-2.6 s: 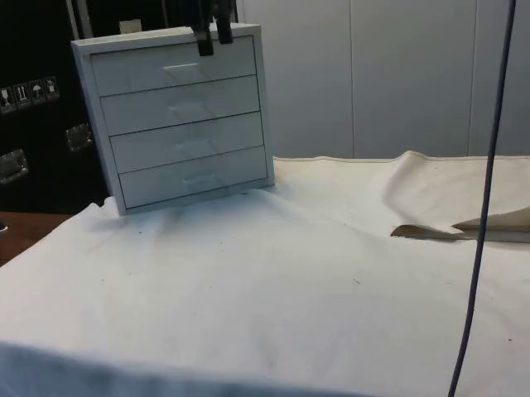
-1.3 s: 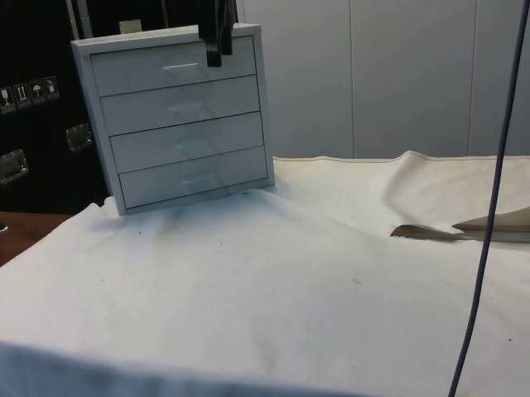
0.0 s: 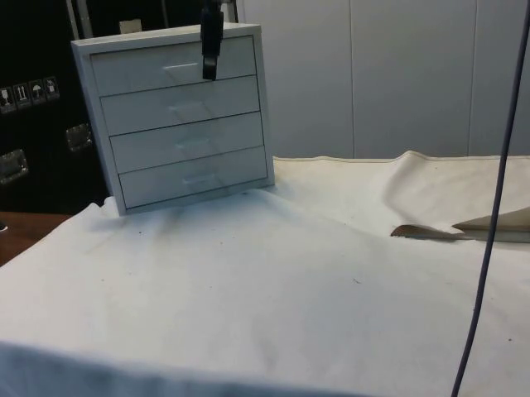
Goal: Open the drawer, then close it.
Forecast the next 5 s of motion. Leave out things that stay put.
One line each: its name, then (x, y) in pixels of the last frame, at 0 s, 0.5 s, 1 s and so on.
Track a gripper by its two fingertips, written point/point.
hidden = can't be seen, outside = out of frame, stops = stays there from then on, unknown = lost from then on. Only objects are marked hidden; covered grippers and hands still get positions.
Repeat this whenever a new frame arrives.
black robot gripper: (210, 78)/(211, 58) (200, 82)/(200, 60) (187, 81)/(185, 59) (188, 81)/(182, 58) (191, 81)/(179, 58) (192, 82)/(178, 58) (192, 84)/(177, 60) (195, 89)/(180, 64) (193, 91)/(180, 69) (187, 83)/(182, 72) (185, 79)/(183, 74)

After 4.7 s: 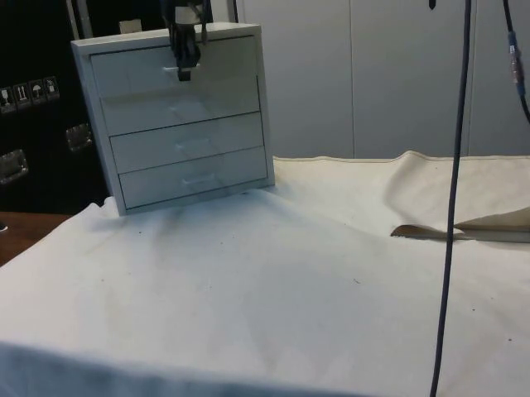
white metal drawer: (176, 67) (176, 67) (176, 68) (176, 69) (177, 69) (178, 69) (179, 70) (180, 72) (181, 74) (183, 77) (186, 78)
black robot gripper: (185, 79)/(183, 74) (185, 79)/(183, 74) (185, 80)/(183, 74) (186, 81)/(184, 75) (187, 81)/(185, 75) (187, 81)/(186, 75) (189, 82)/(188, 76) (191, 88)/(190, 82) (194, 94)/(192, 88) (200, 100)/(198, 94) (205, 104)/(203, 98)

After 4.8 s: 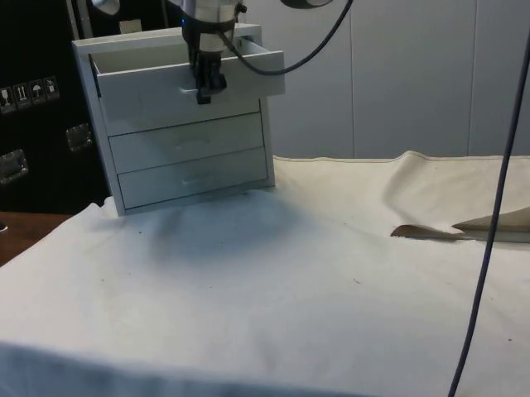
white metal drawer: (185, 78) (187, 79) (187, 86) (186, 88) (186, 90) (186, 90) (186, 90) (186, 90) (186, 90) (186, 90) (184, 79)
black robot gripper: (204, 103)/(202, 97) (207, 105)/(205, 99) (213, 114)/(201, 88) (221, 130)/(204, 89) (233, 153)/(214, 108) (235, 165)/(218, 119) (231, 158)/(224, 139) (224, 136)/(222, 131) (216, 115)/(215, 110) (208, 98)/(206, 93) (202, 76)/(201, 71)

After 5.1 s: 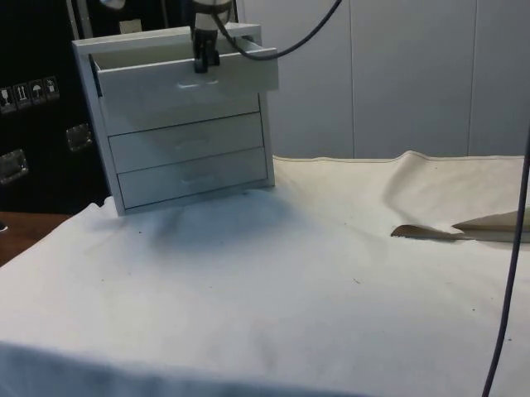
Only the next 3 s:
white metal drawer: (183, 77) (180, 72) (177, 68) stops
black robot gripper: (201, 71)/(200, 67) (193, 63)/(192, 59) (185, 57)/(184, 52) (181, 55)/(181, 50) (184, 53)/(183, 49) (190, 49)/(189, 45) (197, 45)/(196, 41)

